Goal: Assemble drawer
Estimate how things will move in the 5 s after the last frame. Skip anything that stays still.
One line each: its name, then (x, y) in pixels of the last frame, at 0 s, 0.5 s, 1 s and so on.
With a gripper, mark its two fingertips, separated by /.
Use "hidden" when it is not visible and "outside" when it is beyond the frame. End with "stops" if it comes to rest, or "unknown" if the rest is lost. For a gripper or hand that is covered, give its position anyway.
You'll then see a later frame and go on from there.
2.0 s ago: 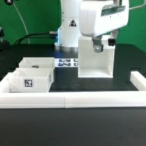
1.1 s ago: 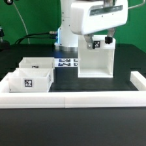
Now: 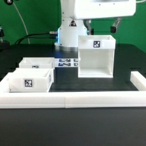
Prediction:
white open-front drawer housing: (96, 56) (96, 56) (96, 56) (95, 56) (95, 57) (97, 59) (102, 63) (110, 68) (113, 70) (113, 68) (112, 67)
gripper: (93, 34)/(113, 33) (101, 37)/(121, 36) (102, 43)/(121, 42) (108, 43)/(114, 43) (110, 43)/(111, 43) (111, 44)/(112, 44) (119, 50)/(120, 49) (130, 55)/(131, 55) (132, 55)/(134, 55) (135, 54)/(137, 54) (132, 55)/(134, 55)

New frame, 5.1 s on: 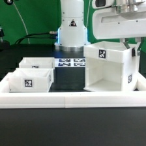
white open-front drawer housing: (112, 67) (114, 66) (120, 66) (123, 67) (125, 68) (126, 70) (126, 71) stops
gripper: (132, 56)/(134, 56) (130, 56)/(132, 56) (129, 56)/(130, 56) (128, 56)/(128, 56) (133, 58)/(134, 58) (137, 61)/(137, 61) (136, 61)/(138, 62) (133, 59)/(143, 63) (126, 48)/(140, 49) (118, 41)/(136, 40) (107, 44)/(133, 41)

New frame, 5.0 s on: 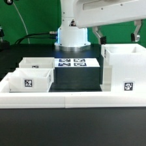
gripper: (107, 44)/(133, 41) (93, 46)/(121, 42) (81, 48)/(108, 46) (51, 53)/(77, 51) (53, 53)/(79, 51) (42, 64)/(66, 63) (40, 70)/(63, 70) (37, 72)/(60, 71) (39, 78)/(61, 77) (39, 81)/(61, 80) (46, 80)/(54, 80)

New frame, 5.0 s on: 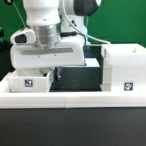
white drawer with knob: (32, 80) (32, 80) (32, 80) (40, 73) (43, 73) (54, 78) (58, 79) (60, 79) (62, 80) (64, 80) (65, 80)
gripper: (46, 80)/(54, 80) (49, 80)/(51, 80) (49, 80)/(51, 80) (58, 72)/(59, 72) (59, 72)/(60, 72) (63, 75)/(64, 74) (61, 75)/(61, 74) (59, 75)/(59, 75) (58, 76)/(58, 75) (58, 76)/(58, 76) (58, 77)/(58, 77)

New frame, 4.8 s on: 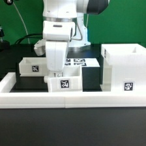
white drawer with knob: (65, 79) (66, 80) (79, 86) (79, 85) (82, 84) (85, 84) (85, 85) (89, 85) (92, 85) (93, 85) (94, 85)
gripper: (58, 77)/(59, 77) (61, 78)/(61, 78) (69, 82)/(69, 82) (69, 82)/(69, 82) (72, 81)/(72, 81) (75, 81)/(75, 80) (74, 80)/(74, 80) (76, 81)/(76, 80) (80, 82)/(80, 81) stops

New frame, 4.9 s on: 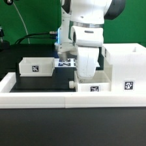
white drawer with knob: (93, 85) (97, 85) (98, 85) (98, 85) (98, 85) (98, 85) (98, 85) (99, 85) (100, 85) (101, 85) (111, 85)
gripper: (80, 82)/(80, 82) (84, 82)/(84, 82) (85, 83)/(85, 81) (88, 75)/(87, 67) (69, 65)/(69, 59) (56, 77)/(56, 69) (68, 87)/(67, 77) (73, 87)/(74, 77) (73, 87)/(75, 78) (72, 87)/(75, 78) (86, 88)/(84, 78)

